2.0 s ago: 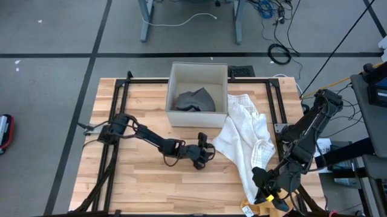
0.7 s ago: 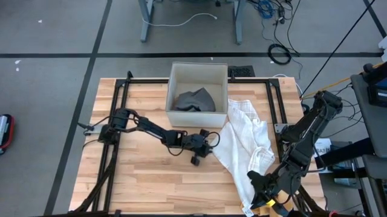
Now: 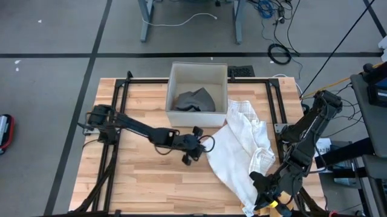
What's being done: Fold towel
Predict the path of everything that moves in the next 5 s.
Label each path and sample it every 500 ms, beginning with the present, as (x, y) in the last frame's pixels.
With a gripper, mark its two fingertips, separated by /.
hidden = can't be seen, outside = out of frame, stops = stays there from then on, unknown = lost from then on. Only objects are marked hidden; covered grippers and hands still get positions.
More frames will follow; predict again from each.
white plaid towel: (241, 153) (218, 159) (209, 160) (199, 136) (202, 143) (204, 151) (198, 156) (194, 157) (196, 156) stops
robot's left gripper: (205, 147)/(205, 147) (185, 143)/(185, 143) (167, 130)/(167, 130) (151, 93)/(151, 93) (139, 89)/(139, 89) (152, 117)/(152, 117) (156, 138)/(156, 138) (157, 135)/(157, 136) (161, 118)/(162, 121) (163, 115)/(166, 123) (165, 157)/(164, 164)
robot's right gripper: (255, 210)/(255, 210) (260, 198)/(260, 198) (261, 180)/(261, 180) (257, 141)/(257, 141) (260, 131)/(260, 131) (251, 164)/(251, 164) (234, 178)/(234, 178) (231, 168)/(231, 168) (237, 148)/(237, 148) (234, 156)/(234, 147) (226, 189)/(225, 181)

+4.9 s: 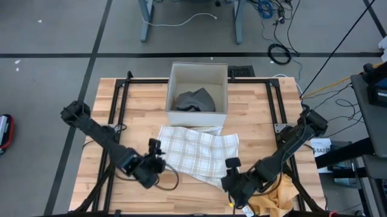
white plaid towel: (197, 154) (197, 154) (198, 154) (198, 153) (199, 153) (199, 153) (199, 151) (198, 137) (195, 125) (195, 133) (198, 135)
robot's left gripper: (166, 152)/(165, 160) (163, 168)/(161, 175) (163, 155)/(162, 160) (164, 151)/(163, 157) (164, 149)/(163, 154) (165, 147)/(164, 149) (166, 139)/(166, 139) (163, 112)/(163, 112) (150, 88)/(151, 88) (153, 114)/(153, 114) (148, 102)/(148, 102)
robot's right gripper: (226, 187)/(224, 179) (227, 192)/(226, 185) (227, 186)/(227, 179) (222, 178)/(222, 172) (223, 178)/(223, 172) (225, 174)/(225, 173) (227, 164)/(227, 164) (236, 131)/(236, 131) (240, 112)/(240, 112) (241, 137)/(241, 137) (242, 117)/(242, 117)

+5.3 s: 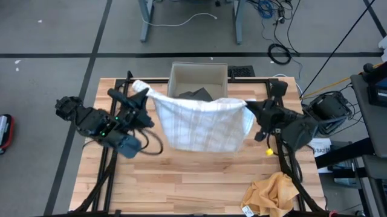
white plaid towel: (200, 121) (199, 140) (197, 171) (197, 184) (196, 185) (195, 185) (196, 185) (196, 183) (197, 181) (197, 178) (198, 168)
robot's left gripper: (149, 88)/(149, 88) (158, 133)/(158, 133) (157, 163)/(157, 163) (159, 174)/(159, 174) (157, 175)/(157, 175) (151, 192)/(150, 195) (160, 159)/(159, 167) (164, 150)/(163, 157) (164, 152)/(162, 159) (165, 155)/(165, 155) (166, 133)/(166, 133)
robot's right gripper: (244, 102)/(244, 102) (242, 146)/(242, 146) (238, 185)/(238, 185) (232, 193)/(232, 192) (229, 195)/(229, 195) (232, 199)/(231, 197) (229, 172)/(229, 165) (230, 167)/(231, 161) (232, 167)/(232, 162) (232, 164)/(232, 164) (240, 135)/(240, 135)

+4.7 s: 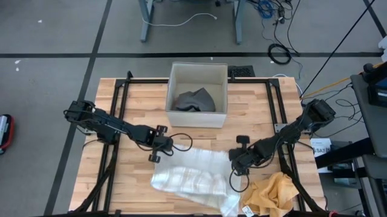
white plaid towel: (197, 177) (199, 163) (201, 149) (201, 146) (201, 146) (201, 146) (201, 146) (201, 146) (201, 147) (200, 150) (199, 151)
robot's left gripper: (164, 146)/(164, 146) (166, 126)/(166, 126) (165, 120)/(165, 123) (167, 118)/(167, 120) (164, 141)/(164, 144) (154, 152)/(155, 155) (158, 153)/(159, 155) (163, 151)/(163, 151) (166, 142)/(166, 142) (174, 159)/(174, 160) (180, 165)/(180, 170)
robot's right gripper: (235, 155)/(235, 155) (240, 130)/(240, 130) (239, 133)/(242, 126) (233, 142)/(235, 135) (235, 162)/(235, 154) (234, 165)/(234, 158) (233, 168)/(233, 160) (232, 167)/(233, 160) (231, 171)/(230, 164) stops

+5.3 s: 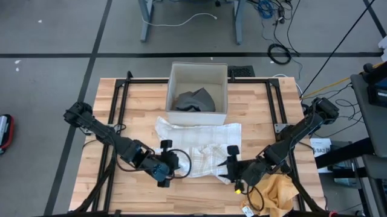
robot's left gripper: (180, 162)/(180, 168) (183, 159)/(183, 165) (185, 157)/(185, 163) (175, 155)/(175, 160) (169, 156)/(168, 160) (171, 142)/(171, 146) (181, 147)/(179, 153) (183, 154)/(180, 161) (181, 157)/(180, 159) (175, 163)/(175, 163) (154, 175)/(154, 175)
robot's right gripper: (218, 174)/(217, 166) (195, 170)/(195, 162) (187, 168)/(186, 161) (195, 159)/(195, 159) (207, 158)/(207, 158) (210, 160)/(210, 160) (210, 163)/(210, 163) (210, 163)/(210, 163) (210, 163)/(210, 163) (212, 162)/(212, 162) (217, 162)/(217, 159)

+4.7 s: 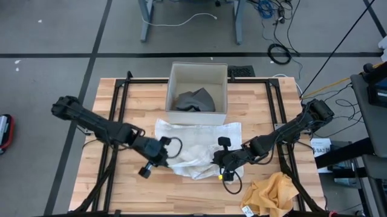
white plaid towel: (201, 151) (195, 153) stops
robot's left gripper: (167, 168)/(167, 168) (150, 173)/(150, 173) (142, 173)/(142, 173) (143, 175)/(143, 175) (141, 176)/(141, 176) (145, 176)/(143, 182) (156, 166)/(154, 172) (172, 147)/(172, 154) (179, 148)/(178, 154) (184, 154)/(182, 160) (185, 155)/(183, 161)
robot's right gripper: (213, 162)/(213, 162) (223, 155)/(223, 150) (233, 161)/(234, 156) (233, 168)/(233, 164) (244, 166)/(244, 162) (235, 172)/(235, 168) (230, 157)/(230, 154) (227, 156)/(228, 153) (226, 155)/(226, 155) (227, 153)/(227, 153) (229, 147)/(229, 147)

